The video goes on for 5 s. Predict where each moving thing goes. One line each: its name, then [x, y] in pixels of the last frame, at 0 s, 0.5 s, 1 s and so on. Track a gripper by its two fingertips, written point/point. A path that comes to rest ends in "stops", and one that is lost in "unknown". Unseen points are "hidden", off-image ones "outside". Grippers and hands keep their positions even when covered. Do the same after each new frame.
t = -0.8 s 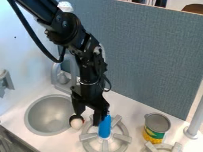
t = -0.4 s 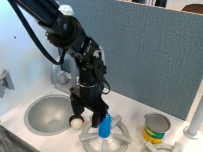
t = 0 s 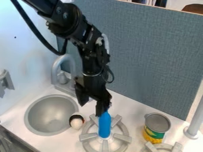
blue plastic bottle: [105, 123] [105, 123] [105, 123] [105, 123] [105, 123] [105, 123] [98, 125] [82, 132] [66, 138] [62, 137] [59, 133]
black robot gripper: [82, 106]/[99, 116] [85, 101]/[101, 110] [91, 103]/[107, 112] [94, 107]/[110, 116] [95, 113]/[108, 120] [96, 117]/[105, 123] [89, 119]/[97, 124] [73, 125]/[81, 130] [57, 131]/[65, 135] [52, 130]/[59, 136] [48, 127]/[55, 132]

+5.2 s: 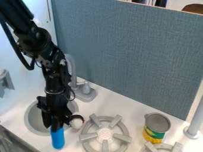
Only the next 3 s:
black robot gripper: [47, 128]/[54, 132] [45, 129]/[54, 134] [51, 119]/[66, 128] [71, 95]/[86, 106] [95, 98]/[110, 110] [119, 109]/[135, 120] [134, 115]/[150, 127]

